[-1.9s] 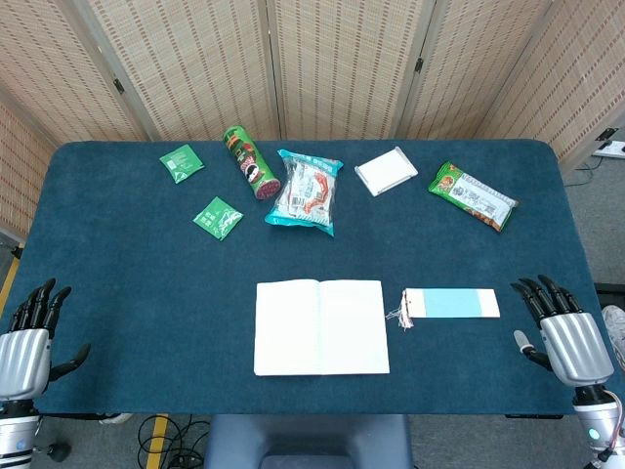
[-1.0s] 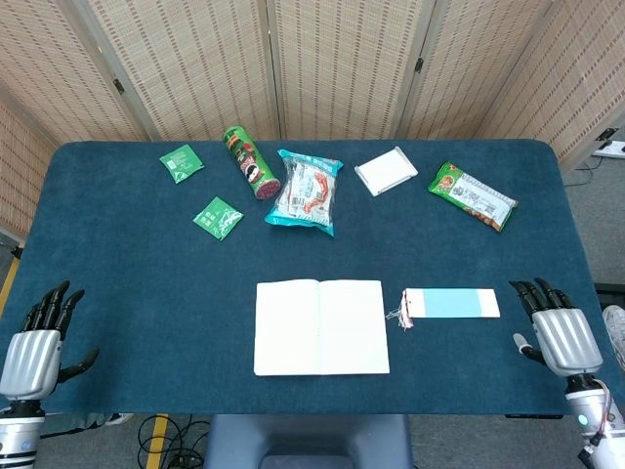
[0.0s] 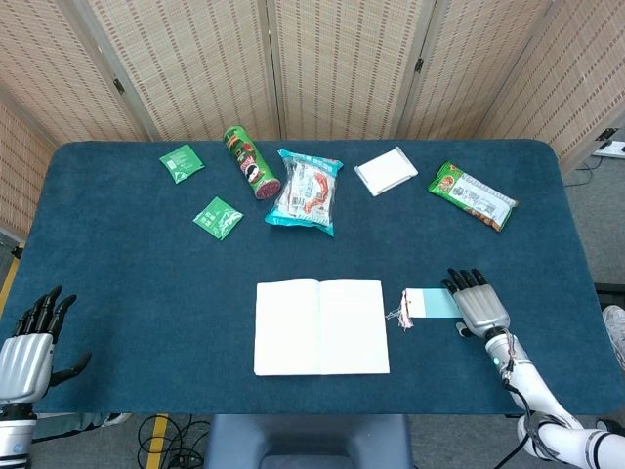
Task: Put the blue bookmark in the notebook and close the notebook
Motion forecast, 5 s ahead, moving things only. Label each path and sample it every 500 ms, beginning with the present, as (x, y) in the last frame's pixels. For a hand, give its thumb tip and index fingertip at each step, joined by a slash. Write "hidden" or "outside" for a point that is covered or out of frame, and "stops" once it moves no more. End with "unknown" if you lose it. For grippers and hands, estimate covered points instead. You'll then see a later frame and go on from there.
blue and white bookmark with tassel: (451, 303) (451, 303) (451, 303) (451, 303) (451, 303) (432, 304) (390, 325) (362, 360) (363, 341) (347, 334) (335, 325)
left robot hand: (90, 354)/(76, 296) (88, 354)/(73, 297) (87, 353)/(72, 295) (86, 353)/(70, 295) (85, 355)/(69, 297) (83, 356)/(68, 298) (80, 356)/(63, 299) (74, 359)/(55, 301) stops
right robot hand: (459, 324)/(442, 281) (456, 323)/(440, 284) (455, 321)/(440, 283) (455, 320)/(440, 283) (455, 319)/(441, 285) (438, 319)/(419, 287) (396, 337)/(367, 313) (369, 362)/(341, 353) (366, 347)/(342, 342) (349, 341)/(326, 339) (337, 334)/(315, 332)

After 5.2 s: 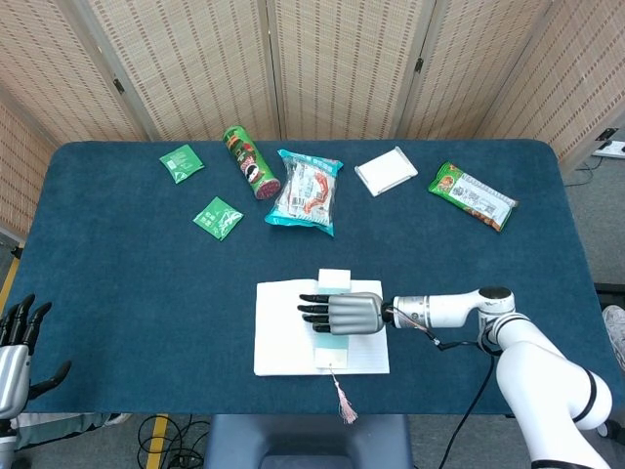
left robot hand: (70, 362)/(51, 304) (70, 363)/(51, 305) (69, 363)/(49, 305) (69, 364)/(49, 306) (69, 364)/(49, 306) (75, 361)/(57, 302) (78, 359)/(61, 299) (85, 355)/(69, 297) (118, 346)/(113, 288) (180, 350)/(198, 295) (223, 365)/(253, 320)
right robot hand: (334, 329)/(312, 327) (335, 334)/(313, 333) (335, 333)/(313, 332) (333, 331)/(311, 331) (332, 326)/(301, 325) (344, 318)/(314, 308) (359, 317)/(339, 304) (364, 320)/(342, 309) (378, 313)/(356, 299) (418, 299)/(395, 274) (458, 292)/(431, 254)

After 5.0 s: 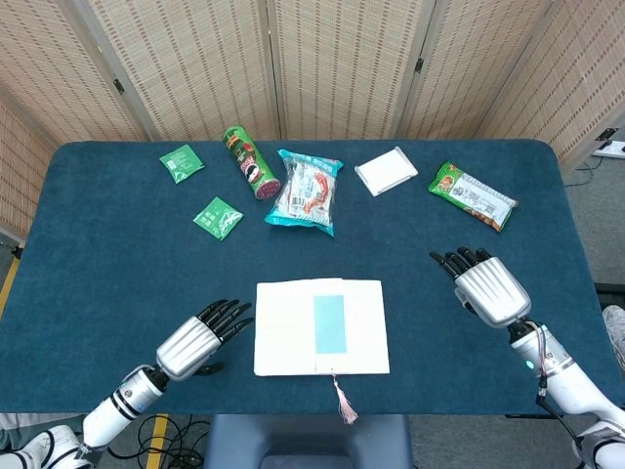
blue and white bookmark with tassel: (330, 326) (330, 326) (330, 326) (332, 325) (339, 320) (344, 318) (346, 316) (353, 312) (360, 308) (363, 308) (368, 310)
notebook with yellow and cream cover: (321, 327) (321, 327) (321, 327) (323, 327) (330, 321) (334, 319) (337, 317) (343, 313) (350, 308) (358, 307) (379, 307)
left robot hand: (223, 365)/(253, 320) (245, 378)/(277, 332) (254, 376)/(285, 332) (258, 373)/(288, 326) (267, 364)/(291, 314) (272, 363)/(295, 313) (276, 364)/(300, 314) (284, 355)/(301, 316) (295, 341)/(306, 318) (321, 331)/(335, 305) (361, 339)/(380, 311)
right robot hand: (458, 292)/(431, 254) (464, 291)/(437, 251) (467, 290)/(441, 249) (471, 288)/(446, 247) (475, 287)/(451, 245) (479, 286)/(455, 244) (482, 286)/(459, 243) (484, 284)/(462, 241) (486, 282)/(465, 239) (491, 279)/(472, 235) (502, 275)/(487, 230)

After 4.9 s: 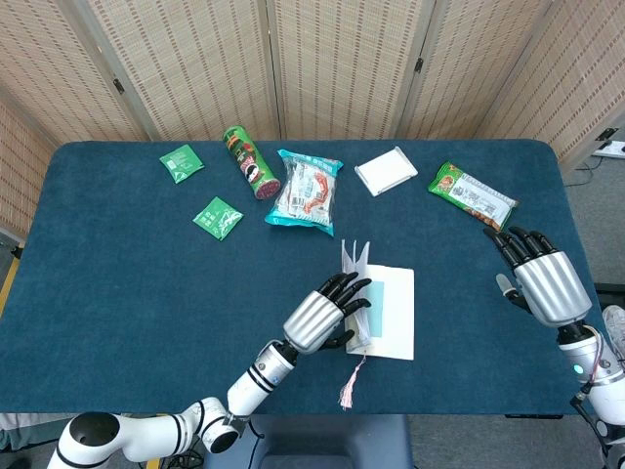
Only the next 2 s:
left robot hand: (353, 333)/(370, 305) (373, 346)/(395, 315) (326, 317)/(342, 281) (215, 290)/(220, 250) (146, 294)/(142, 252)
right robot hand: (500, 276)/(484, 231) (508, 275)/(494, 229) (513, 281)/(499, 234) (524, 296)/(510, 247) (532, 309)/(520, 259)

